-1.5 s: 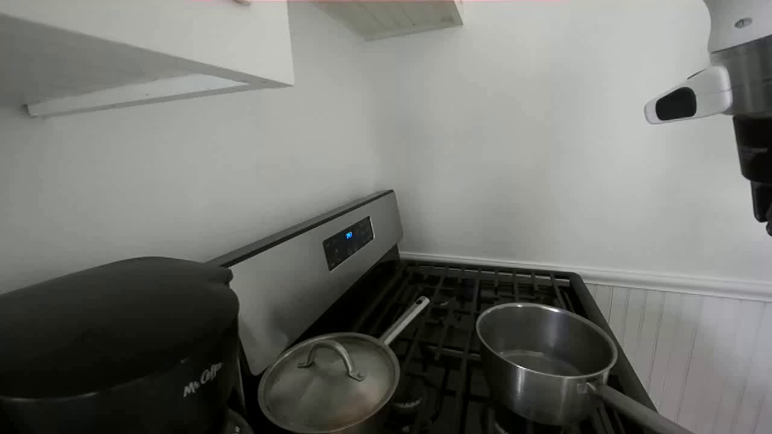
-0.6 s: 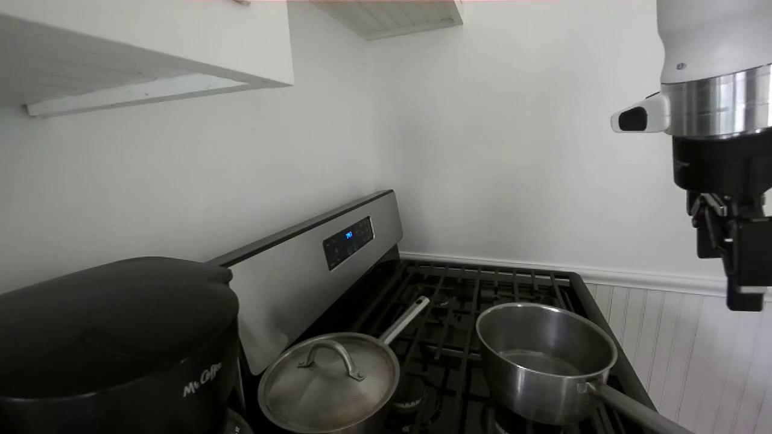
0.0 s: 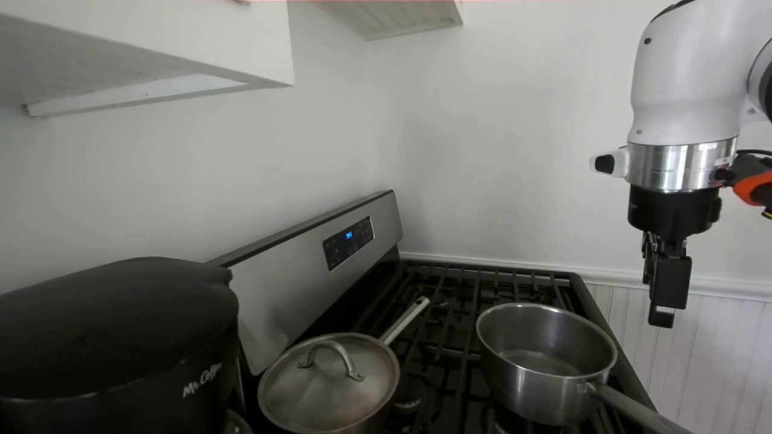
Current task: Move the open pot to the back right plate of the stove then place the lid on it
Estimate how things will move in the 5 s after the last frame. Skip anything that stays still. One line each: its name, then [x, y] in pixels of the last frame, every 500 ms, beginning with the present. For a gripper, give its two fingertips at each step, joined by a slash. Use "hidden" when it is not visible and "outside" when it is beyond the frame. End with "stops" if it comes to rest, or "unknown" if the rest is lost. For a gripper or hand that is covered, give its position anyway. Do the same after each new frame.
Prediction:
wide steel saucepan: [550, 364] [550, 364] [550, 364] [550, 364] [550, 364] [545, 359] [539, 351] [534, 344] [530, 338] [526, 320] [528, 306]
gripper: [652, 285]/[658, 323] [646, 285]/[647, 319] [603, 286]/[586, 307] [563, 297]/[542, 314] [540, 306]/[520, 324] [538, 306]/[515, 323] [544, 302]/[517, 316] [548, 298]/[520, 311] [550, 299]/[520, 311] [553, 289]/[523, 300] [568, 284]/[536, 293]

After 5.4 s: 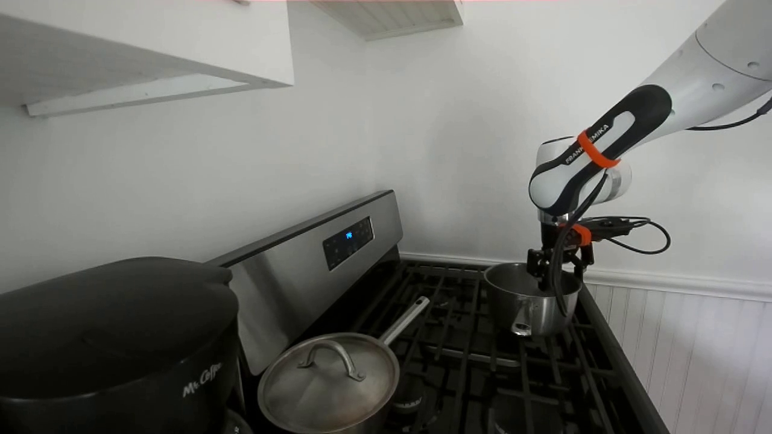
wide steel saucepan: [532, 299] [535, 297] [540, 291] [539, 288] [537, 285] stops
gripper: [577, 283]/[544, 290] [579, 282]/[545, 289] [588, 276]/[552, 280] [575, 273]/[539, 273] [565, 271]/[530, 269] [567, 259]/[532, 257] [569, 248]/[535, 245] [542, 233]/[511, 231] [480, 210]/[454, 209] [452, 218]/[430, 219] [447, 224]/[428, 227]

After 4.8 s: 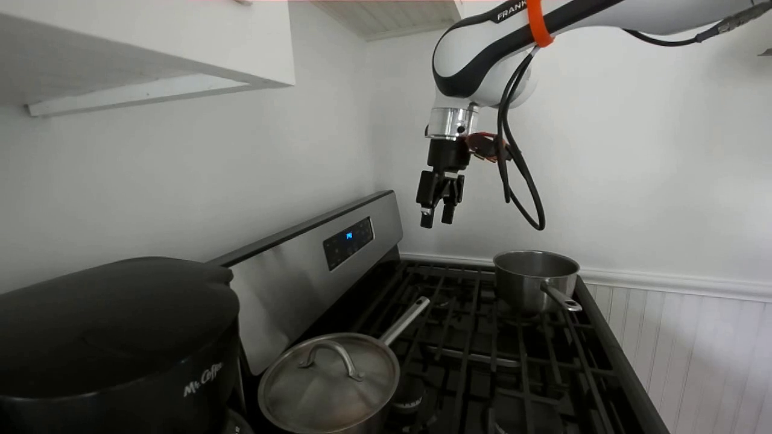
gripper: [446, 223]/[426, 227] [438, 227]/[419, 230] [394, 265]/[379, 264] [384, 280]/[369, 278] [365, 299]/[350, 298] [346, 334]/[328, 333] [342, 354]/[325, 353] [341, 360]/[327, 359] [338, 358]/[334, 357] [345, 354]/[335, 351] [343, 351]/[323, 342]

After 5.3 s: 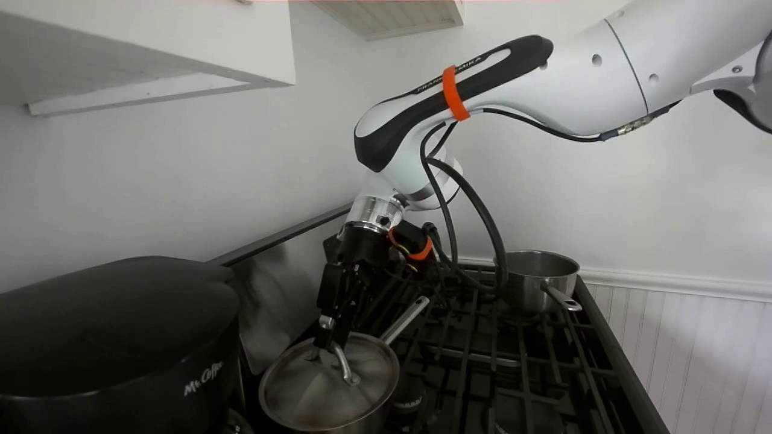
steel lid with loop handle: [329, 380] [328, 381] [328, 381] [328, 382] [326, 385] [329, 381] [336, 364] [346, 330] [380, 303] [389, 307] [417, 293]
gripper: [334, 354]/[321, 348] [329, 355]/[324, 353] [331, 355]/[319, 349] [324, 357]/[303, 343] [322, 358]/[315, 353] [325, 362]/[322, 358] [338, 333]/[336, 330] [347, 304]/[345, 300] [383, 278]/[381, 273] [390, 282]/[389, 278] [426, 277]/[424, 273]

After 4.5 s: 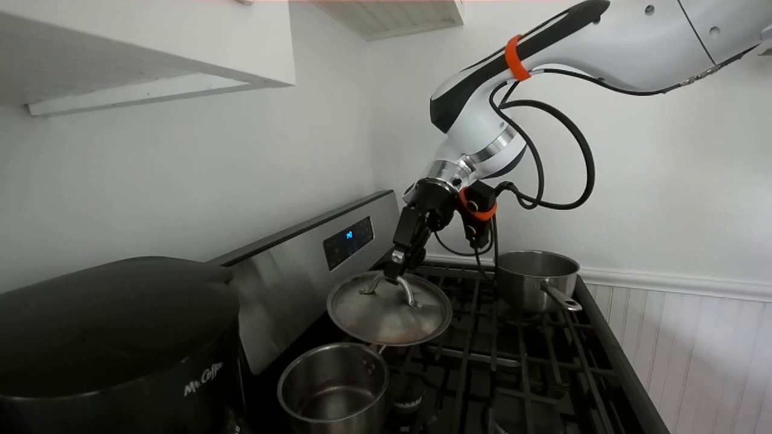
steel lid with loop handle: [390, 307] [419, 292] [448, 276] [462, 269] [484, 264] [502, 252] [519, 260] [522, 263] [538, 264] stops
gripper: [391, 283]/[390, 278] [427, 275]/[426, 271] [449, 256]/[448, 251] [463, 250]/[462, 245] [486, 246]/[485, 241] [504, 235]/[503, 230] [521, 244]/[519, 238] [524, 247]/[522, 242] [540, 248]/[538, 243] [536, 247]/[534, 242] [531, 248]/[529, 243]

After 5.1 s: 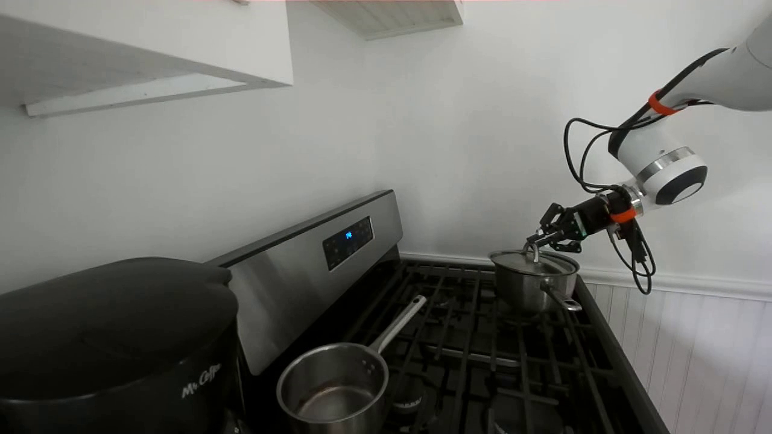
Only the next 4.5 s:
gripper: [531, 248]/[528, 243] [531, 247]/[528, 243] [529, 247]/[526, 242] [526, 247]/[524, 242] [526, 247]/[524, 242] [529, 247]/[527, 243] [534, 252]/[529, 243] [544, 252]/[530, 229] [556, 237]/[538, 211] [577, 223]/[553, 202]

